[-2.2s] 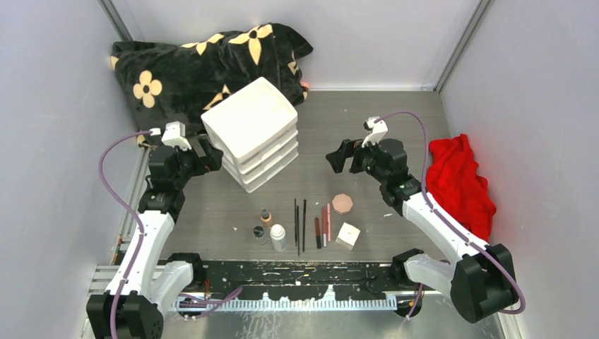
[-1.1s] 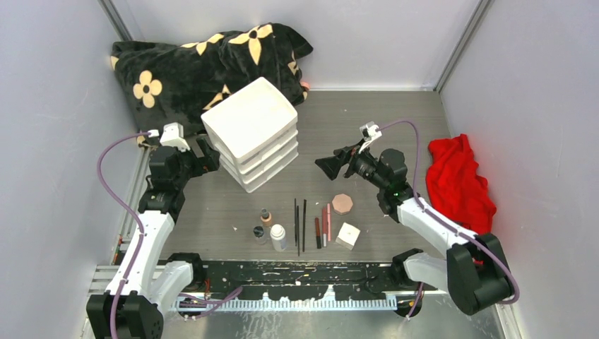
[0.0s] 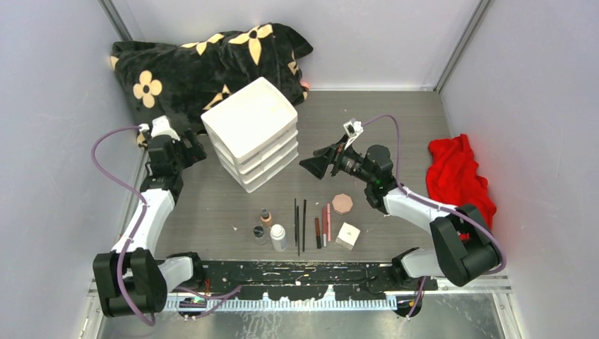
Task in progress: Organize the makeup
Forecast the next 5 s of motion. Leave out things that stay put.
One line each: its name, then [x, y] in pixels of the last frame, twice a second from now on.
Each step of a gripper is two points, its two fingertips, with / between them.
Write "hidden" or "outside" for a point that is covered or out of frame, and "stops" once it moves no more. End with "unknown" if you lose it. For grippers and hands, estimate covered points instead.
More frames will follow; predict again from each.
robot's left gripper: [176, 155]/[200, 145] [175, 138]/[198, 129] [180, 138]/[193, 132] [195, 122]/[196, 122] [210, 125]/[210, 124] [209, 128]/[210, 128] [206, 136]/[207, 136] [206, 140]/[207, 140] [208, 132]/[208, 132] [215, 134]/[215, 134] [216, 143]/[217, 143]
robot's right gripper: [300, 161]/[313, 152] [302, 159]/[317, 151] [301, 138]/[314, 135] [307, 124]/[307, 124] [294, 111]/[294, 111] [281, 118]/[281, 118] [269, 116]/[269, 116] [325, 126]/[325, 126] [307, 150]/[307, 150] [296, 150]/[296, 150] [287, 137]/[287, 137]

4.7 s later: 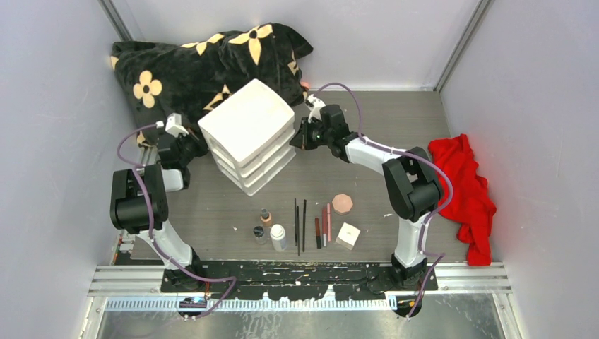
robot's left gripper: [216, 136]/[216, 136] [216, 143]/[216, 143] [208, 147]/[209, 146] stops
robot's right gripper: [291, 143]/[291, 143] [285, 135]/[285, 135] [307, 157]/[315, 156] [302, 162]/[314, 163] [295, 153]/[300, 158] [279, 155]/[284, 160] [278, 151]/[282, 158] [276, 150]/[283, 158] [274, 151]/[280, 159] [274, 151]/[280, 160] [269, 151]/[275, 160]

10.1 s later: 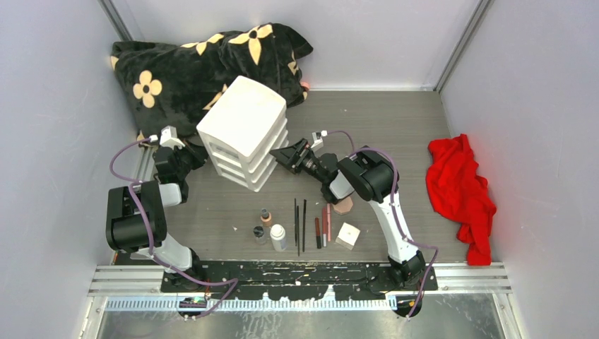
robot's right gripper: [270, 152]/[275, 159] [275, 153]/[280, 161] [272, 151]/[278, 158] [267, 152]/[274, 159] [259, 144]/[267, 151] [265, 148]/[271, 154] [267, 149]/[272, 154] [266, 145]/[271, 151] [270, 148]/[276, 154] [266, 146]/[274, 154] [264, 143]/[272, 150]

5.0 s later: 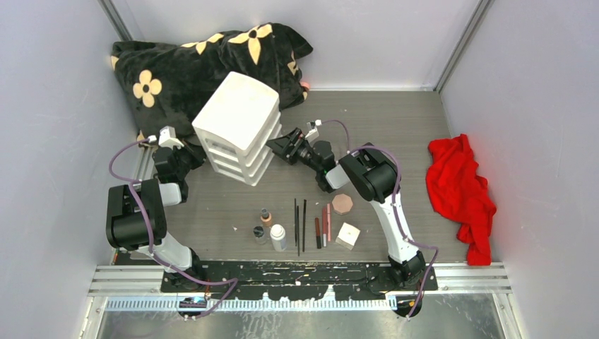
robot's right gripper: [264, 143]/[272, 150] [263, 144]/[271, 151] [262, 143]/[270, 151] [260, 142]/[267, 149] [260, 142]/[267, 149] [266, 144]/[271, 151] [278, 146]/[283, 155] [291, 146]/[295, 156] [284, 149]/[289, 158] [276, 150]/[282, 158] [278, 149]/[283, 158]

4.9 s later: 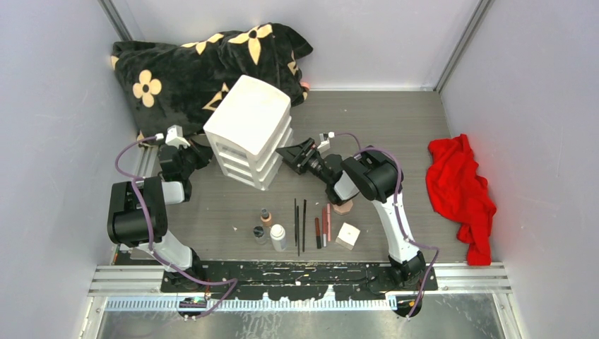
white plastic drawer organizer: [249, 131] [249, 131] [249, 131] [247, 131] [246, 130] [243, 129] [238, 126] [236, 125] stops
robot's left gripper: [212, 148]/[213, 147] [213, 148]/[214, 147] [213, 147]/[214, 147] [213, 147]/[214, 147] [213, 147]/[214, 146] [213, 146]/[214, 146] [209, 145]/[210, 145] [204, 139]/[207, 137] [213, 121]/[214, 121] [217, 120]/[217, 120] [220, 121]/[220, 121]
robot's right gripper: [278, 149]/[283, 158] [288, 147]/[293, 156] [280, 149]/[285, 158] [278, 150]/[284, 158] [273, 148]/[279, 156] [273, 148]/[278, 156] [264, 139]/[271, 148] [264, 143]/[270, 150] [263, 147]/[270, 154] [266, 142]/[272, 149] [259, 147]/[266, 153]

